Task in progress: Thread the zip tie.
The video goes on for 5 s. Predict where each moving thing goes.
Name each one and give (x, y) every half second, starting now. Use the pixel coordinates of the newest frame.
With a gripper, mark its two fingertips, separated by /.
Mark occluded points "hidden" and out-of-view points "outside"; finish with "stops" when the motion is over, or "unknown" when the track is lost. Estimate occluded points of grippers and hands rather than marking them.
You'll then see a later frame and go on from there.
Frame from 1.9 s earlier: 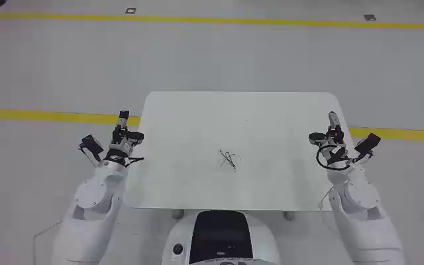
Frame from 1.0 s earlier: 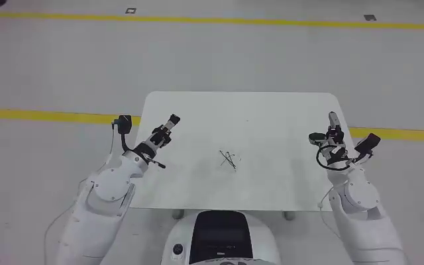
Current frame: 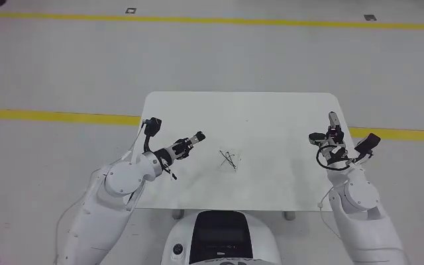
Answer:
robot's left gripper: (183, 148)/(202, 134) (183, 148)/(202, 134) (196, 154)/(223, 148) (204, 153)/(235, 154) (205, 152)/(237, 157) (208, 153)/(241, 160) (206, 150)/(240, 159) (209, 153)/(243, 161) stops

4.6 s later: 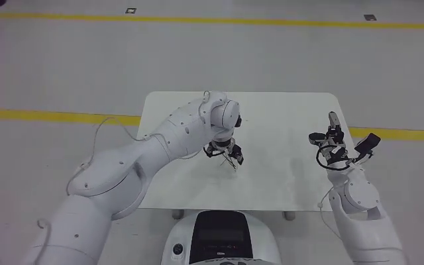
robot's left gripper: (209, 150)/(243, 162) (208, 153)/(242, 164) (204, 153)/(237, 163) (208, 152)/(242, 162) (208, 152)/(242, 162) (220, 160)/(233, 164) (224, 160)/(231, 162) (227, 163)/(227, 163) (220, 163)/(220, 163) (215, 161)/(215, 161) (221, 160)/(221, 160)

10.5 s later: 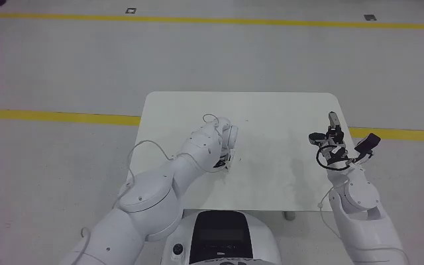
black zip tie: (224, 162) (224, 158) (224, 154) (226, 150) (225, 133) (220, 123) (213, 121) (207, 118) (206, 117) (207, 119) (211, 123)
robot's left gripper: (219, 161)/(219, 161) (221, 156)/(221, 156) (222, 151)/(223, 152) (227, 150)/(227, 150) (223, 136)/(224, 136) (217, 124)/(217, 124) (211, 125)/(211, 125) (208, 123)/(209, 123) (204, 117)/(204, 117) (205, 120)/(205, 120) (209, 124)/(209, 124)
robot's right gripper: (334, 111)/(314, 134) (334, 111)/(314, 134) (334, 111)/(314, 134) (334, 111)/(314, 134) (334, 111)/(314, 134) (334, 111)/(314, 134) (334, 111)/(314, 134) (334, 111)/(314, 134) (334, 111)/(314, 134) (285, 111)/(277, 135) (267, 120)/(262, 145)

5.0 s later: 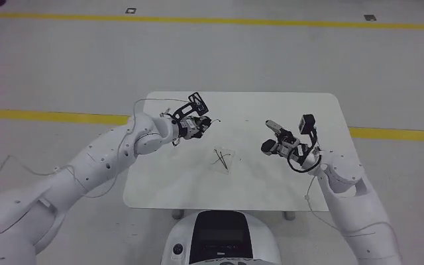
black zip tie: (211, 123) (215, 127) (216, 127) stops
robot's left gripper: (209, 124)/(209, 124) (213, 126)/(213, 126) (215, 127)/(216, 128) stops
robot's right gripper: (267, 120)/(262, 145) (254, 116)/(243, 148) (240, 115)/(229, 148) (242, 112)/(232, 143) (241, 112)/(231, 141) (232, 119)/(226, 135) (231, 120)/(227, 131) (228, 123)/(226, 129) (226, 124)/(225, 126) stops

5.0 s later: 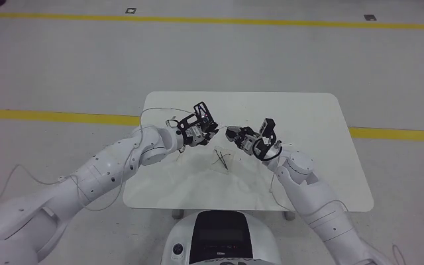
black zip tie: (219, 129) (223, 127) (228, 124) (235, 121) (241, 119) (242, 119) (240, 121) (231, 125) (220, 129) (212, 133) (204, 136)
robot's left gripper: (216, 127)/(217, 129) (205, 114)/(221, 145) (202, 112)/(222, 141) (197, 112)/(219, 130) (191, 110)/(206, 107) (184, 126)/(180, 110) (184, 134)/(175, 117) (192, 145)/(170, 115) (199, 149)/(181, 118) (205, 152)/(190, 122) (206, 155)/(194, 125)
robot's right gripper: (227, 126)/(227, 127) (231, 125)/(230, 125) (233, 124)/(233, 124) (240, 120)/(240, 120) (246, 117)/(246, 117) (247, 119)/(247, 119) (245, 121)/(245, 121) (234, 125)/(233, 125) (224, 129)/(224, 129) (216, 132)/(215, 132) (208, 136)/(207, 137)

